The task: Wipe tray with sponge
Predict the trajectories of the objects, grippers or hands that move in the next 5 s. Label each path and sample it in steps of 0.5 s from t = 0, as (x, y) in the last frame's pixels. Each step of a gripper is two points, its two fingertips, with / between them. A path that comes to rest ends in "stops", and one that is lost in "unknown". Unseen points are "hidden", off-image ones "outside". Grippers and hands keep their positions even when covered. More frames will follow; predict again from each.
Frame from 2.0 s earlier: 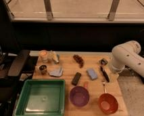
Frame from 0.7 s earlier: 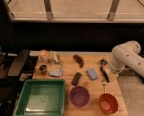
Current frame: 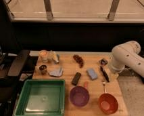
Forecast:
blue sponge: (92, 74) (92, 74) (92, 74) (92, 74) (92, 74) (92, 74) (92, 74) (91, 74) (87, 74) (81, 78) (73, 85)
purple bowl: (79, 96) (79, 96) (79, 96) (79, 96) (79, 96) (79, 96) (79, 96) (79, 96) (79, 96) (79, 99) (79, 104)
robot's right gripper: (111, 81)/(107, 68) (103, 77)/(101, 66) (99, 75)/(100, 65) (98, 76)/(100, 66) (96, 77)/(98, 68) (95, 78)/(98, 69) (94, 79)/(96, 74) (94, 77)/(94, 76) (92, 76)/(92, 75) (83, 80)/(83, 79) (78, 87)/(78, 86)

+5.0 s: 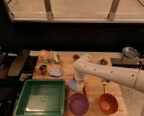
blue sponge: (73, 85) (73, 82) (72, 80) (56, 84) (49, 87) (48, 89) (47, 93) (46, 96) (48, 98) (49, 93) (46, 93)
robot's right gripper: (78, 87)/(78, 86) (79, 85)/(79, 84) (77, 81)/(77, 80) (62, 83)/(61, 83) (55, 87)/(54, 86) (53, 88)/(53, 87) (51, 92)/(51, 91) (51, 96)/(50, 95) (53, 97)/(52, 96) (54, 91)/(54, 90) (50, 92)/(49, 91)

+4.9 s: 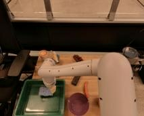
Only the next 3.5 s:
blue sponge: (46, 92) (48, 96) (50, 97) (48, 91) (44, 94) (49, 97) (50, 93) (44, 95)
robot's right gripper: (50, 90)/(50, 90) (50, 98)/(49, 97) (54, 96)/(54, 96) (53, 90)/(52, 89) (48, 93)/(48, 92) (53, 97)/(52, 97) (56, 92)/(56, 91) (48, 93)/(47, 93)

